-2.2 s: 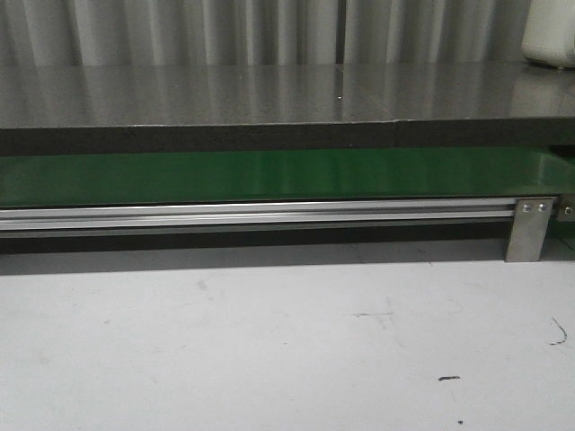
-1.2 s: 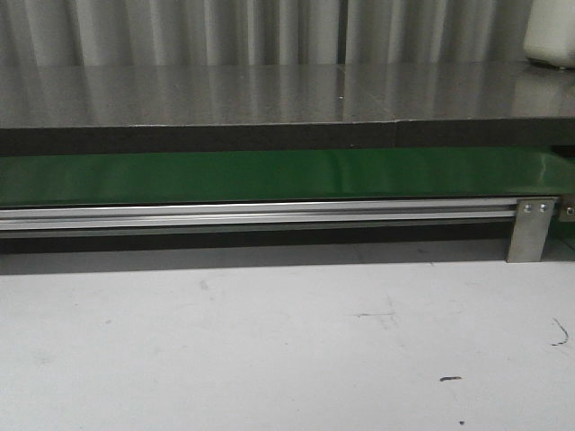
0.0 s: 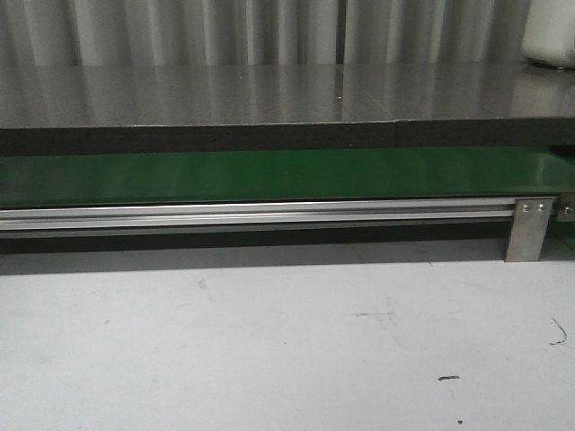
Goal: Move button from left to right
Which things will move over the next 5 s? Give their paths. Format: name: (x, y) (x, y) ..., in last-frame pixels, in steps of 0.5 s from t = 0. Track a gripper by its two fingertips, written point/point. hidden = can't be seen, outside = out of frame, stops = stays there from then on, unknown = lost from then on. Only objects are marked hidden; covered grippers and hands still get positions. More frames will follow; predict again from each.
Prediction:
black push button with orange cap: hidden (0, 168) (11, 167) (49, 167) (91, 167) (132, 166) (172, 165) (214, 164) (254, 163) (294, 162) (334, 162)

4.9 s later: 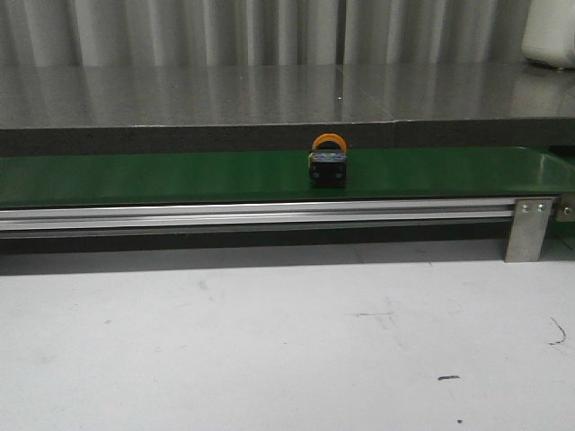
black push button with orange cap: (329, 162) (370, 161) (411, 159) (452, 157) (480, 155) hidden hidden hidden hidden hidden hidden
black robot gripper: outside outside (513, 79)/(573, 83) (451, 114)/(525, 116) (461, 153)/(513, 151) outside outside outside outside outside outside

